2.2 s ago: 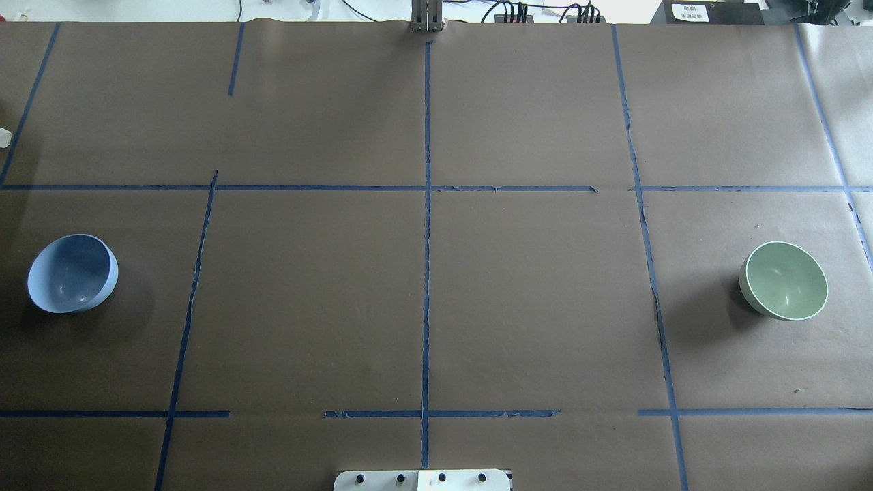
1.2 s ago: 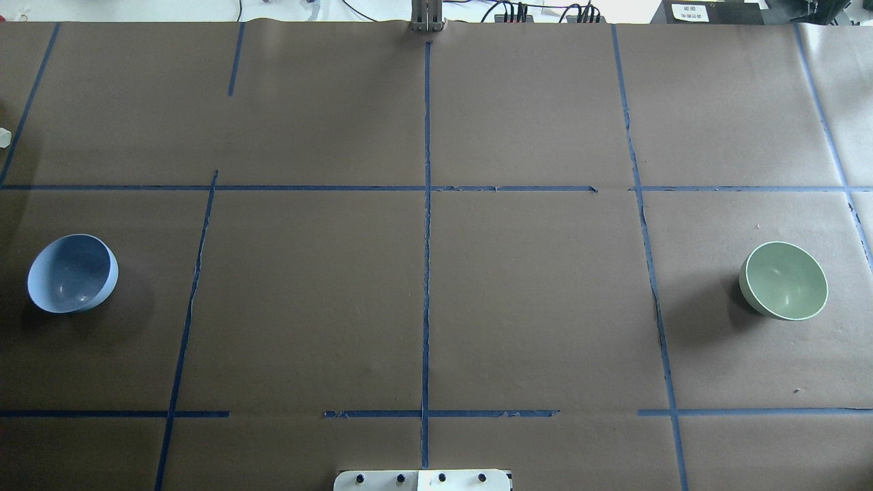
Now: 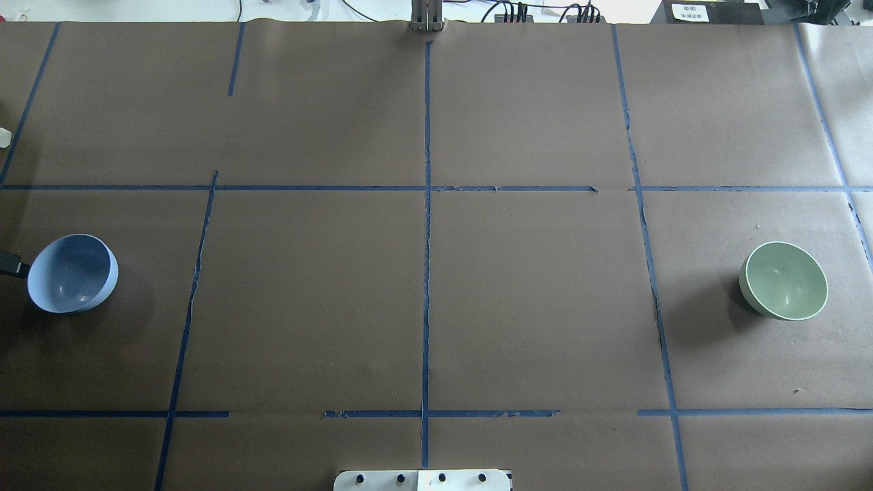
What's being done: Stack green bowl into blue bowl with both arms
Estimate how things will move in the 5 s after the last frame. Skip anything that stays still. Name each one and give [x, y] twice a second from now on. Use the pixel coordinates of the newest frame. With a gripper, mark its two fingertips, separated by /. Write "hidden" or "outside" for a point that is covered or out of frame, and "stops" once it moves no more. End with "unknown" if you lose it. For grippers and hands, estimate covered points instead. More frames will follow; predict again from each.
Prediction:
blue bowl: [74, 273] [74, 273] [77, 271] [175, 269] [296, 267] [403, 268] [423, 272] stops
robot's left gripper: outside/[25, 271] [8, 279]/[53, 279] [44, 274]/[54, 274] [79, 259]/[82, 259] [217, 244]/[220, 243] [368, 283]/[370, 282] [394, 284]/[397, 283] [364, 279]/[395, 275] [171, 237]/[229, 247] outside outside
robot's right gripper: outside outside outside outside outside outside outside outside [859, 201]/outside [843, 211]/outside [832, 240]/outside

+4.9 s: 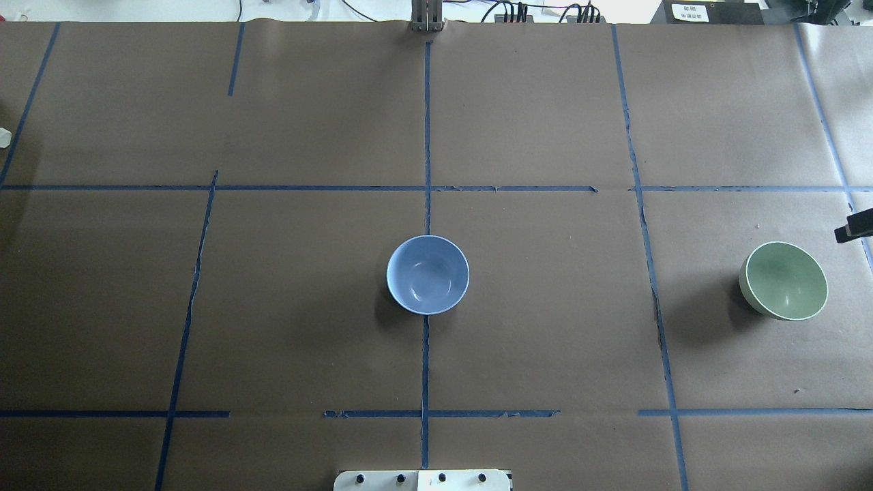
green bowl: [783, 281] [783, 281] [783, 281] [761, 265] [628, 244] [464, 228] [437, 254] [427, 274] stops
robot's right gripper: [836, 237]/outside [810, 265]/[855, 265] [796, 282]/[826, 281] [796, 275]/[798, 275] [683, 221]/[685, 221] [506, 245]/[508, 246] [458, 283]/[460, 284] [463, 286]/[466, 287] [492, 241]/[534, 252] [650, 190]/[707, 189] outside

